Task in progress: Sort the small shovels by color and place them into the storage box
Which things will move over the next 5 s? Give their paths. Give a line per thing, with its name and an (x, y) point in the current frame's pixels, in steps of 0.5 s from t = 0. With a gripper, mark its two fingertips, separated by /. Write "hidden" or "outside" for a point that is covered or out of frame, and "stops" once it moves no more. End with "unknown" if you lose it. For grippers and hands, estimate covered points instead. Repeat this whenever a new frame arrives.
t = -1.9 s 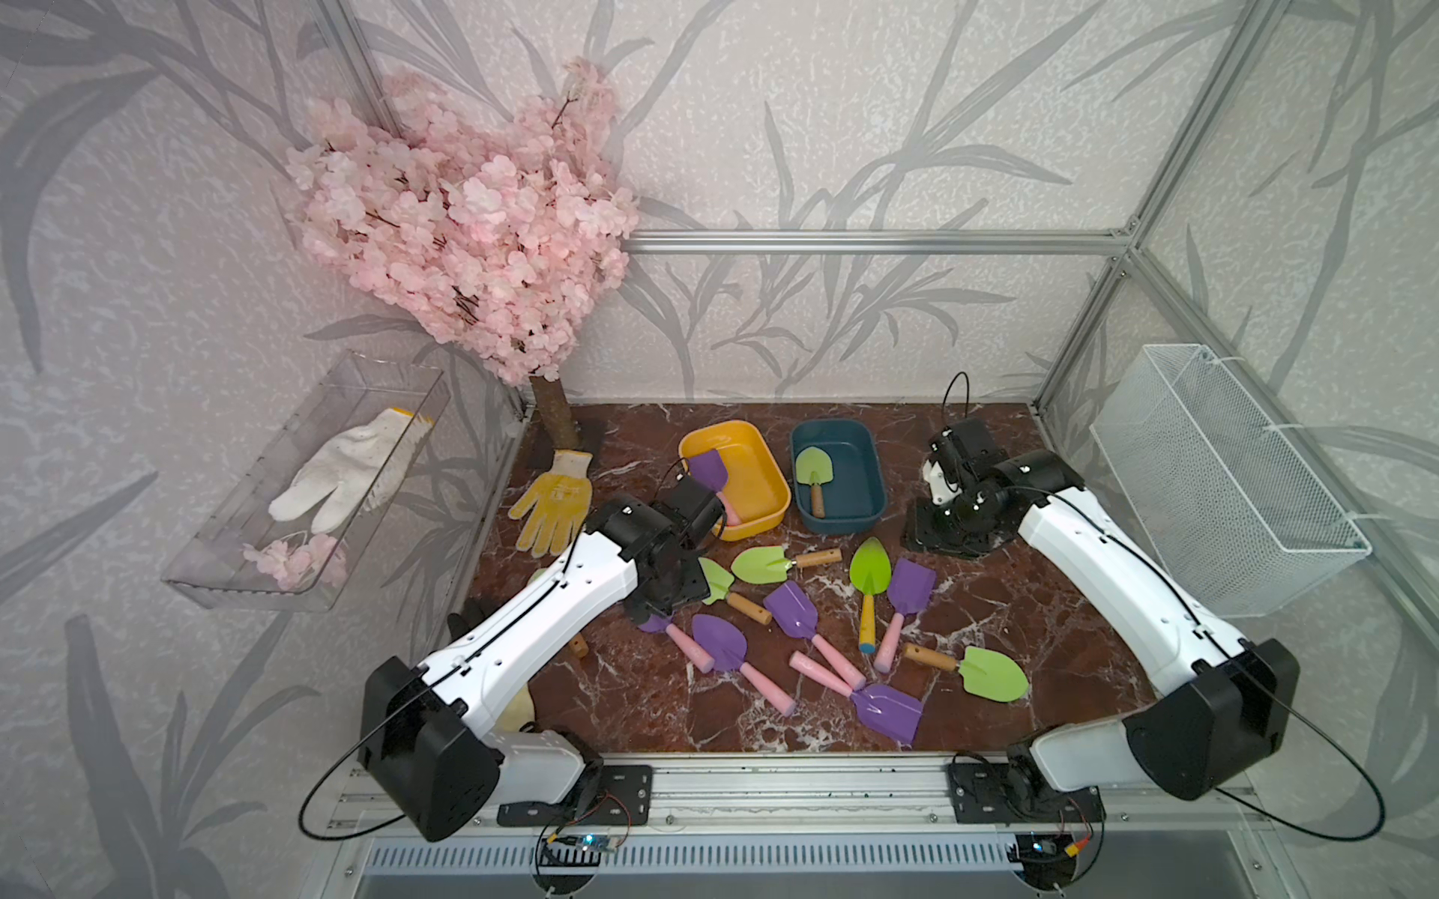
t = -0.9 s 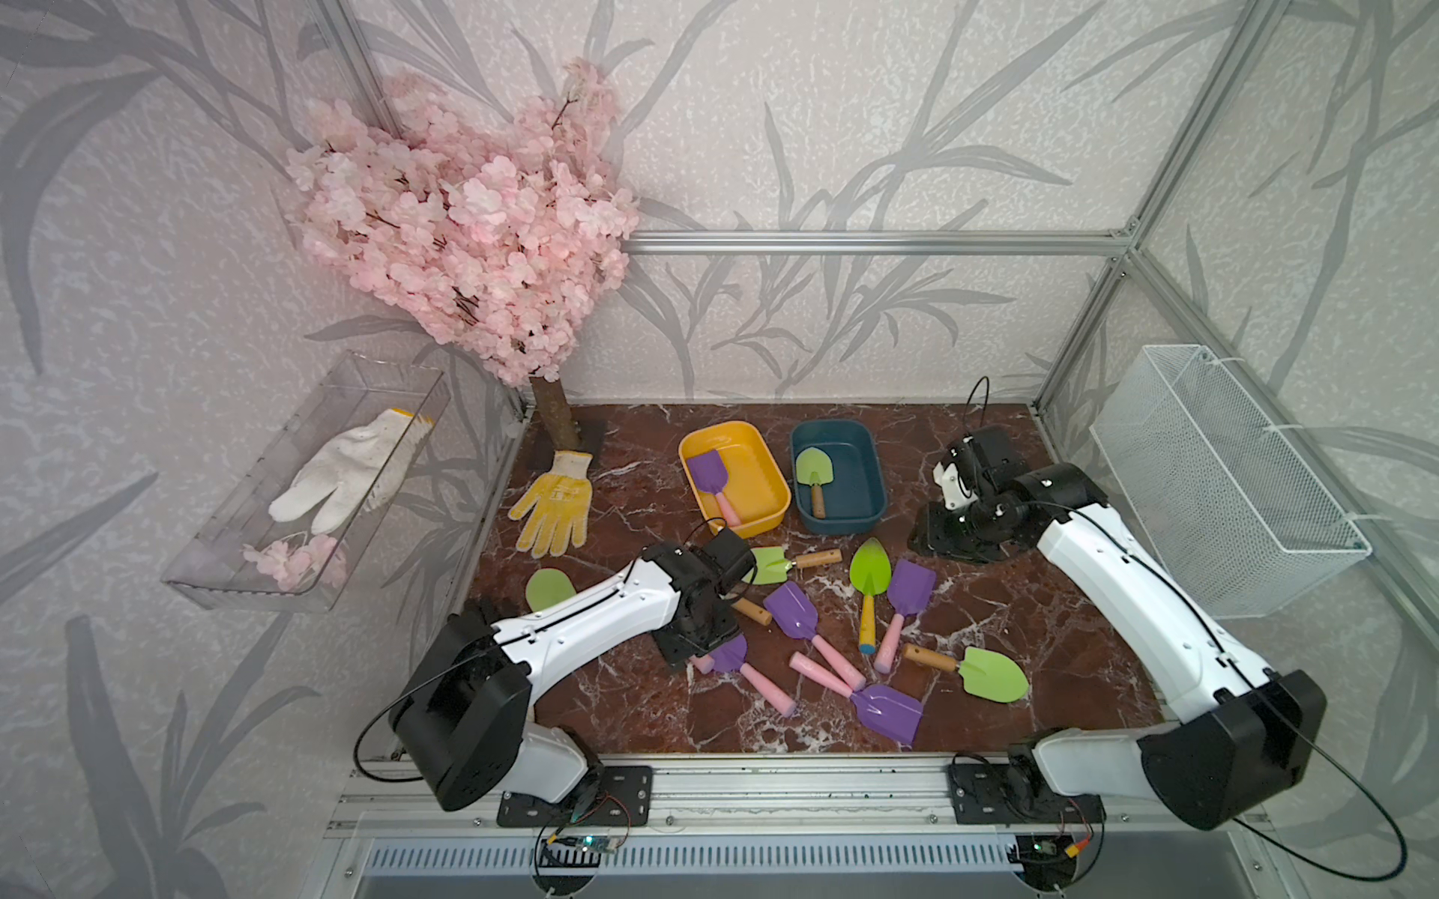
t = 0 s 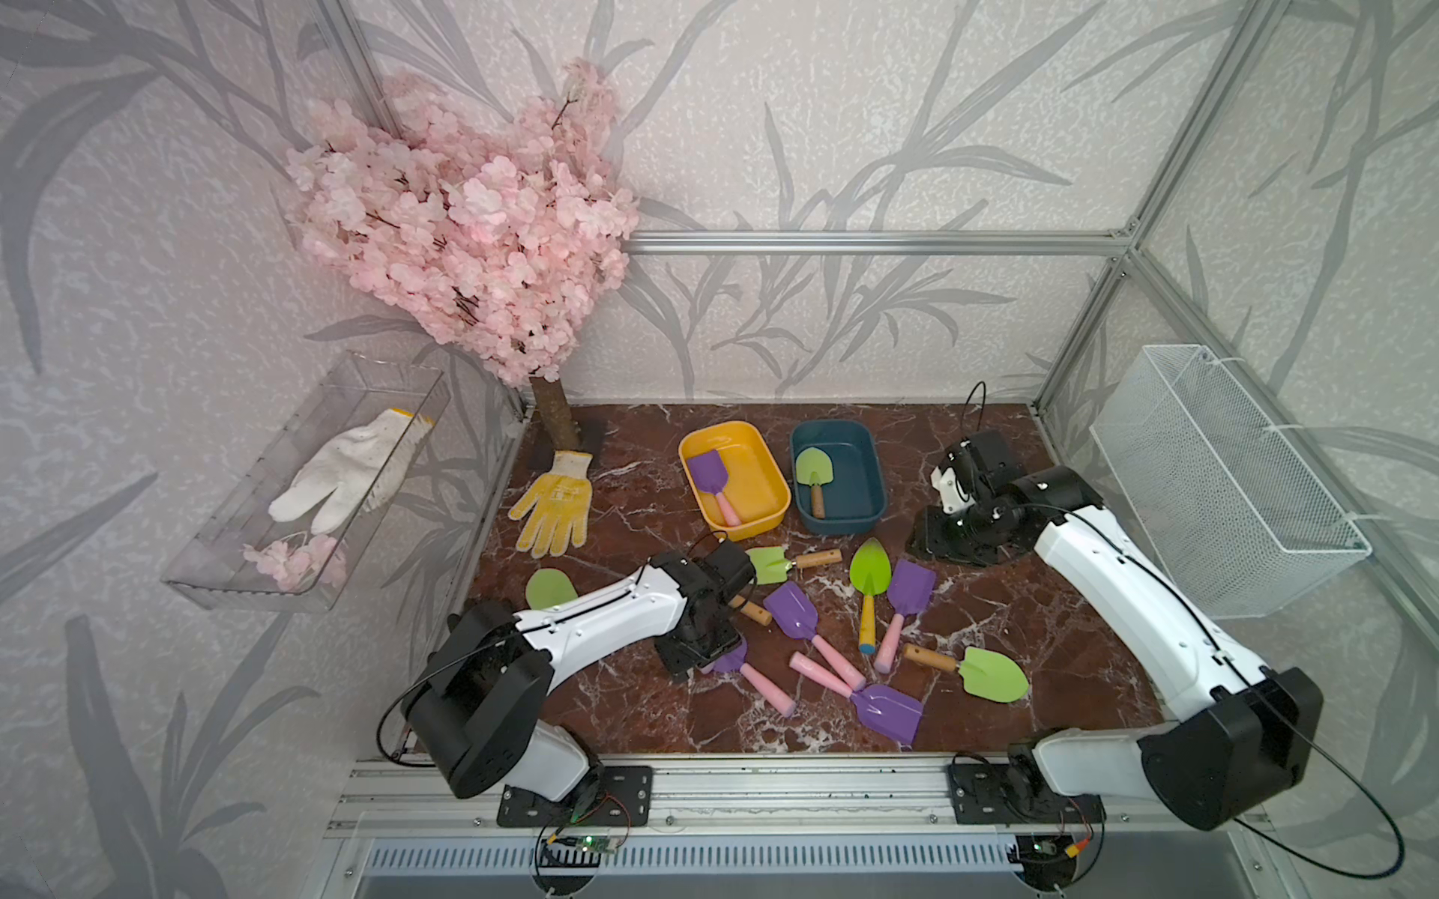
purple shovel with pink handle: hidden hidden hidden (668, 645) (668, 645) (668, 645) (668, 645) (666, 645) (663, 632) (682, 586) (714, 526)
robot's left gripper: (687, 676)/(722, 653) (678, 685)/(713, 661) (667, 689)/(701, 663) (649, 695)/(683, 668) (654, 689)/(689, 666) (656, 681)/(689, 662) (659, 686)/(685, 672) (666, 682)/(680, 674) (656, 681)/(670, 673) (670, 601)/(685, 594) (743, 482)/(756, 477)

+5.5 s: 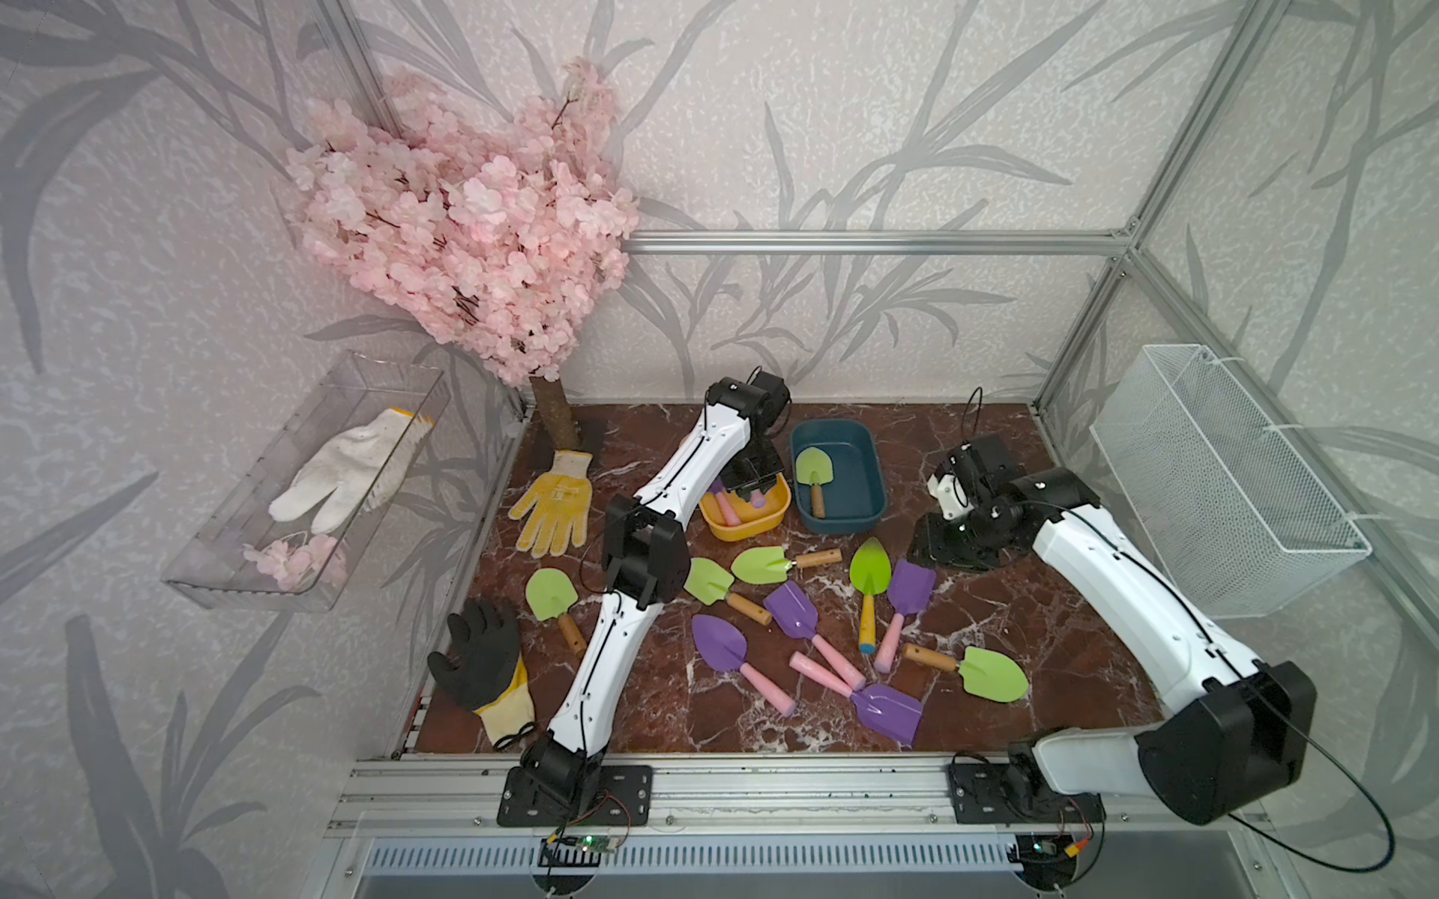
robot's left gripper: (751, 497)/(763, 492) (756, 504)/(767, 500) (756, 507)/(767, 502) (756, 507)/(767, 503) (759, 509)/(770, 504) (758, 509)/(769, 504) (758, 509)/(769, 504) (755, 507)/(773, 500) (746, 494)/(775, 485) (725, 467)/(760, 456) (642, 560)/(681, 546)
robot's right gripper: (908, 557)/(938, 561) (908, 560)/(938, 564) (908, 560)/(937, 564) (906, 561)/(935, 566) (905, 562)/(934, 566) (904, 563)/(933, 567) (904, 563)/(933, 567) (904, 563)/(933, 567) (904, 563)/(934, 568) (913, 560)/(943, 567) (925, 596)/(956, 606)

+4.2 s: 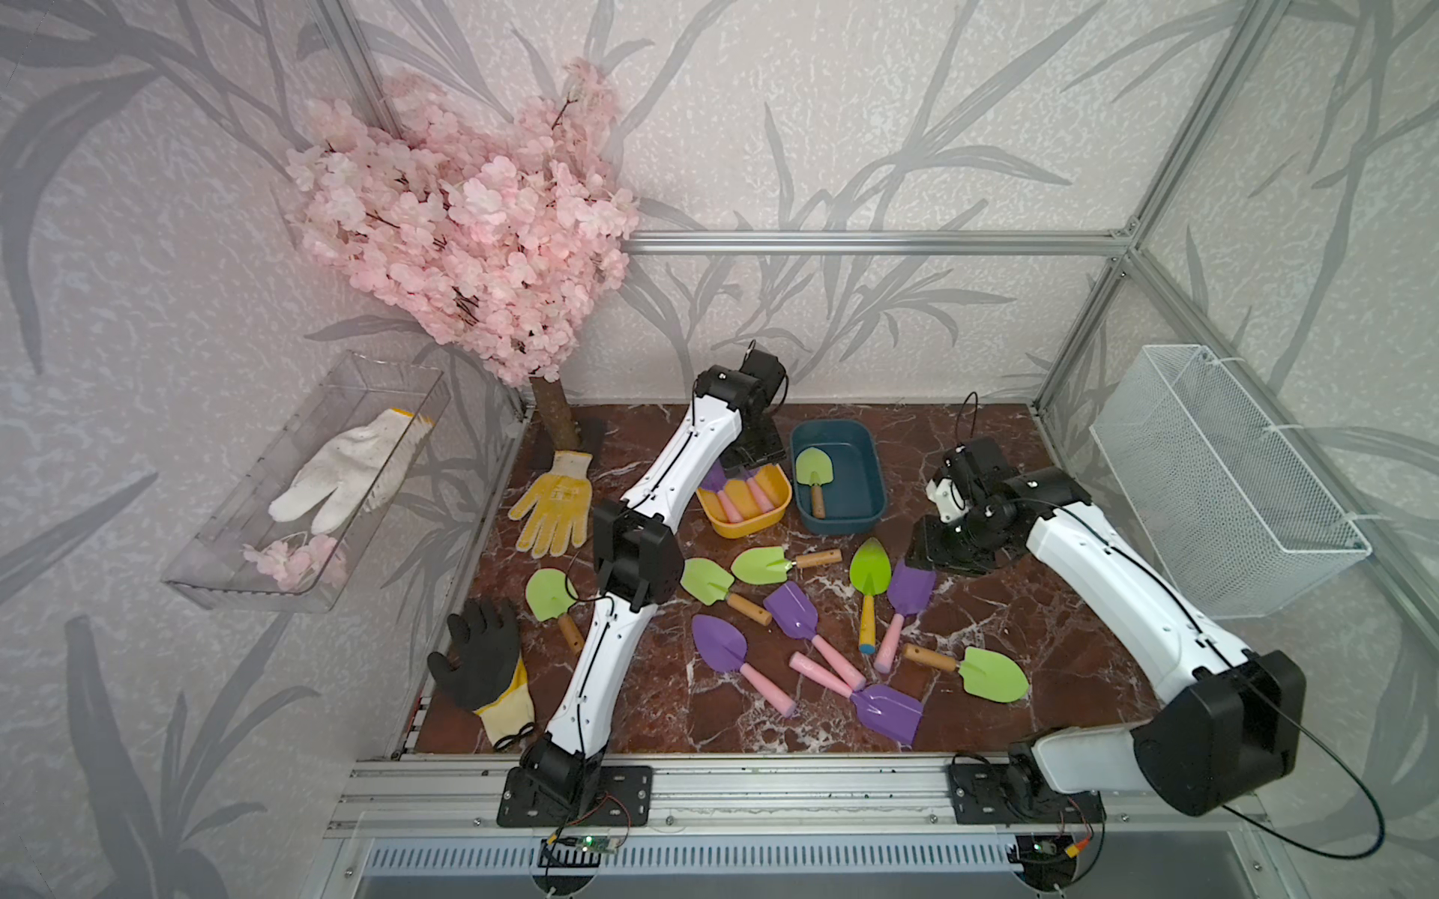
robot's left gripper: (744, 473)/(775, 462) (692, 496)/(729, 484) (628, 575)/(667, 559) (620, 589)/(659, 571) (618, 592)/(657, 574) stops
robot's right gripper: (906, 561)/(936, 566) (918, 562)/(948, 570) (930, 619)/(961, 632) (938, 626)/(966, 653) (938, 640)/(960, 682) (927, 631)/(941, 675) (923, 634)/(934, 678) (921, 638)/(930, 680) (921, 644)/(927, 681) (925, 647)/(929, 671) (937, 650)/(939, 666)

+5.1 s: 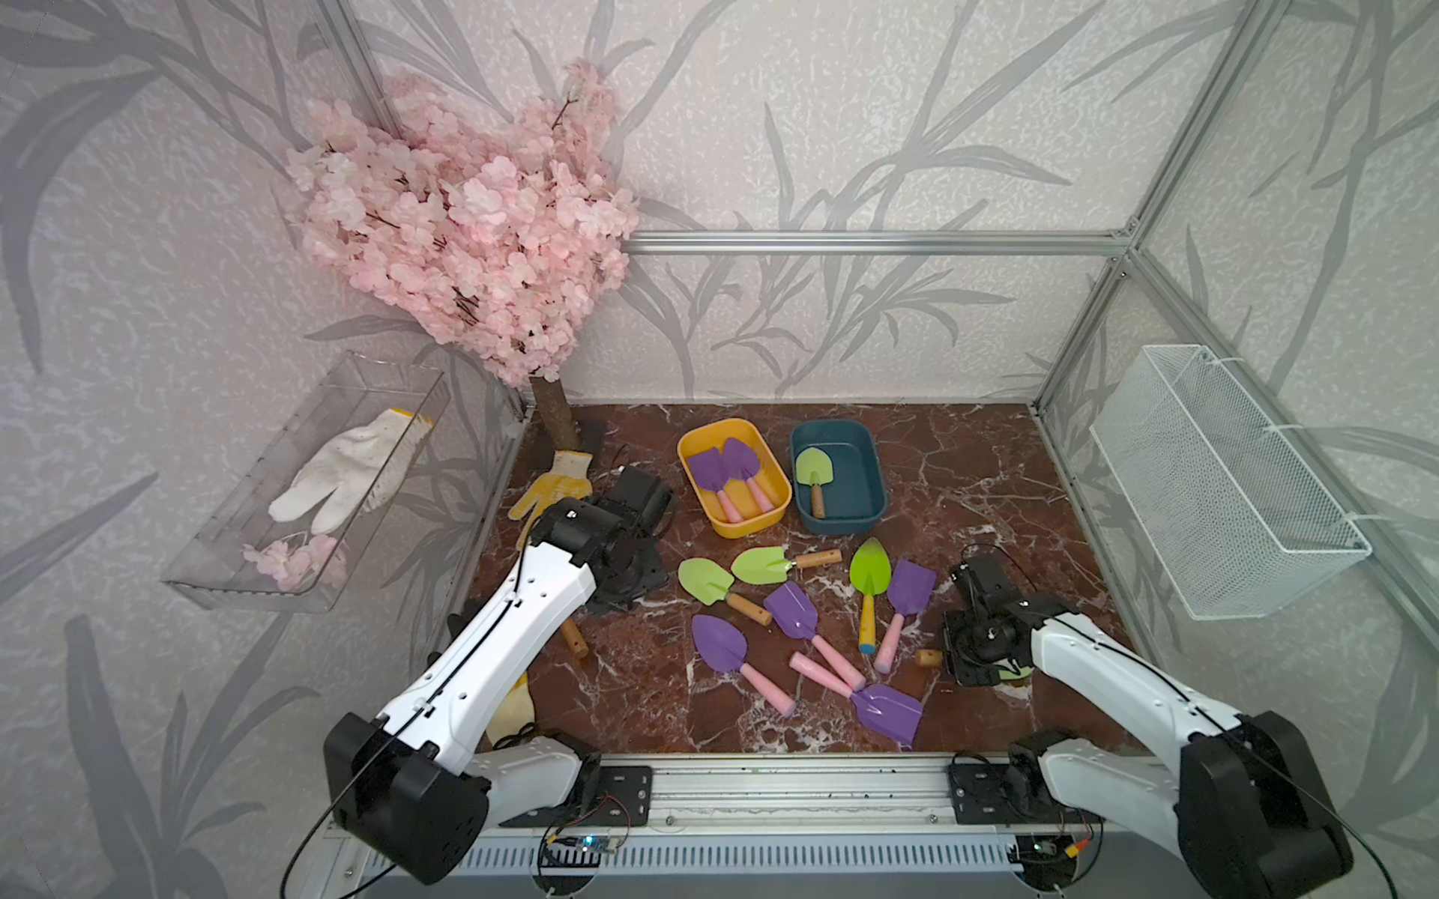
green shovel with wooden handle: (976, 663) (937, 596) (898, 530) (859, 463) (855, 467) (850, 472) stops
robot's right gripper: (940, 651)/(943, 668) (941, 580)/(953, 594) (895, 520)/(909, 524) (855, 494)/(869, 495) (840, 487)/(853, 488) (839, 500)/(852, 501) stops

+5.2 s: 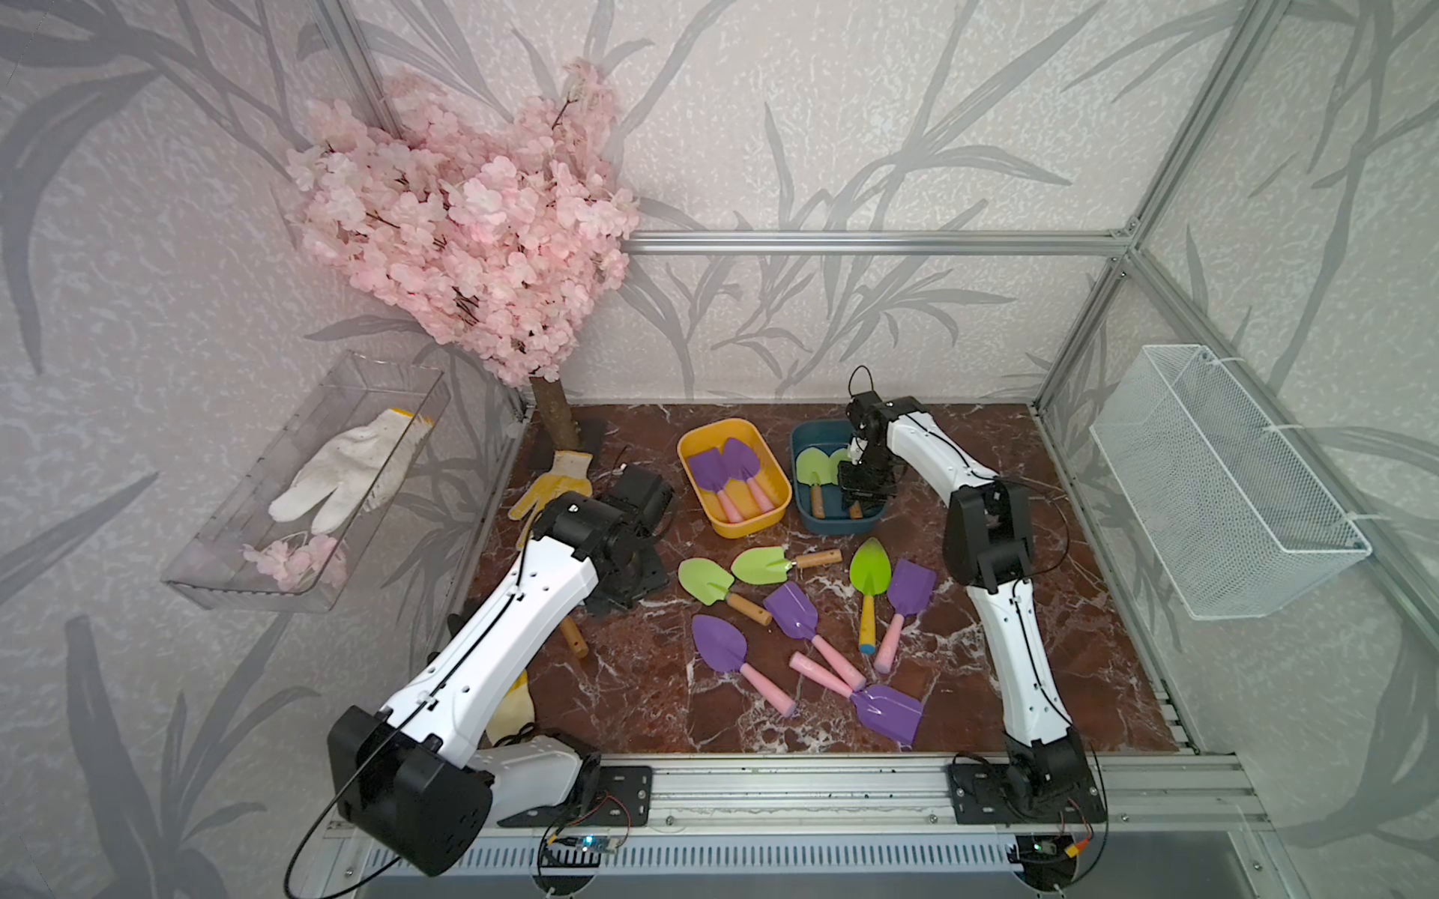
robot's left gripper: (611, 603)/(650, 584) (611, 603)/(650, 584) (610, 603)/(651, 584) (608, 606)/(649, 587) (611, 610)/(651, 591) (635, 635)/(675, 618) (609, 666)/(649, 639) (569, 669)/(606, 635) (560, 670)/(599, 639) (561, 663)/(598, 635) (564, 659)/(592, 640)
robot's right gripper: (843, 507)/(858, 509) (842, 507)/(858, 509) (844, 500)/(861, 502) (851, 467)/(869, 468) (878, 472)/(900, 473) (892, 525)/(913, 526) stops

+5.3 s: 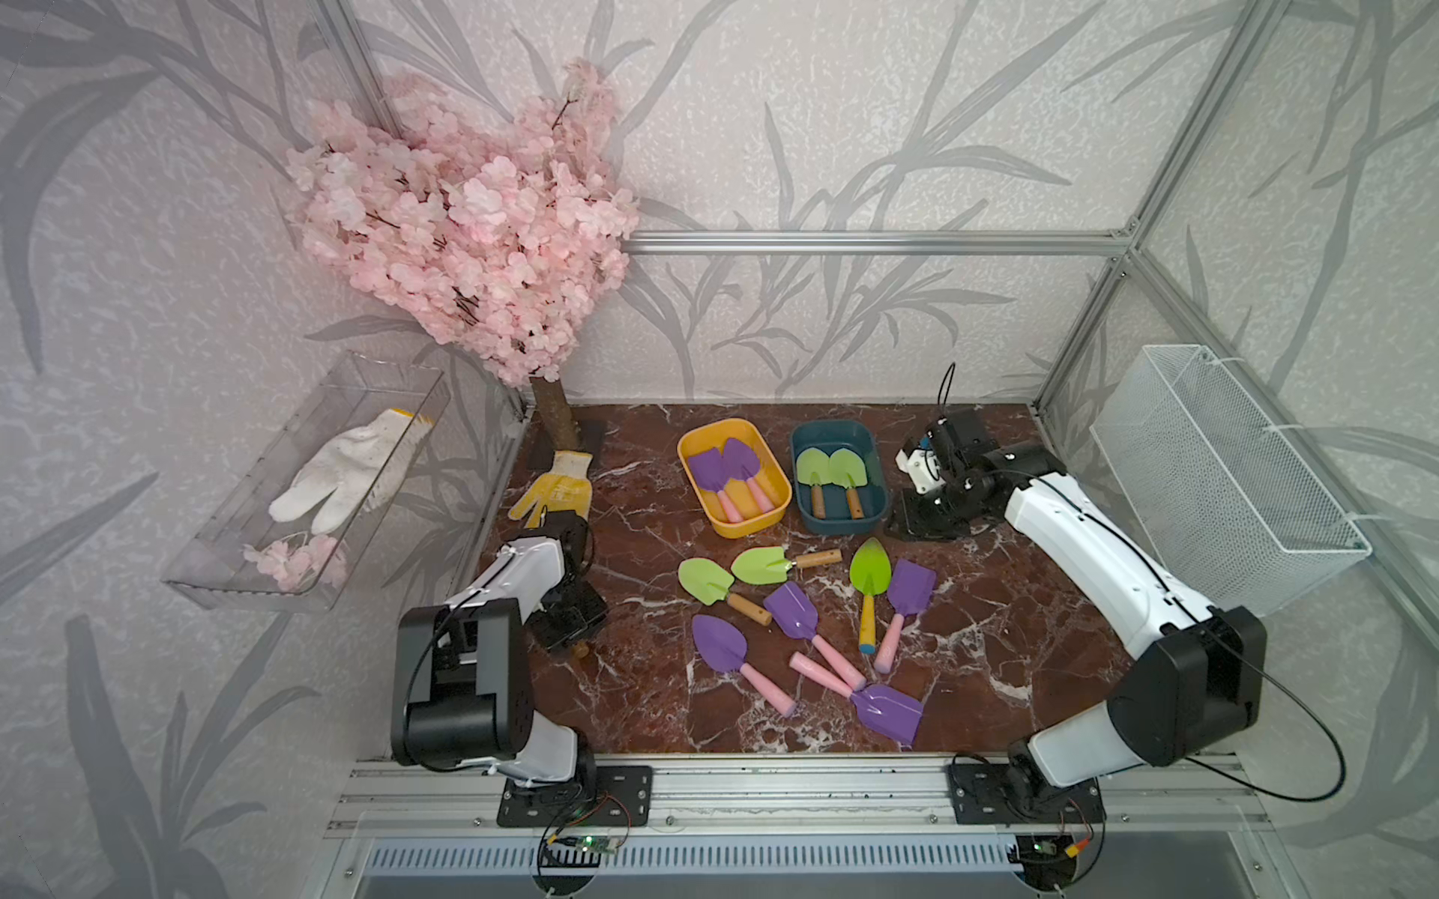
green shovel with wooden handle: (558, 609) (558, 609) (556, 601) (561, 587) (646, 525) (787, 457) (823, 461) (832, 472) stops
robot's left gripper: (566, 656)/(589, 639) (571, 650)/(583, 641) (569, 643)/(582, 634) (580, 629)/(593, 619) (650, 555)/(664, 549) (797, 449)/(809, 445) (846, 470)/(857, 466) (845, 494)/(856, 490) (835, 504)/(845, 501) stops
robot's right gripper: (885, 531)/(905, 532) (885, 531)/(905, 532) (885, 531)/(905, 532) (886, 529)/(907, 531) (901, 529)/(922, 531) (918, 534)/(939, 537) (919, 555)/(940, 559) stops

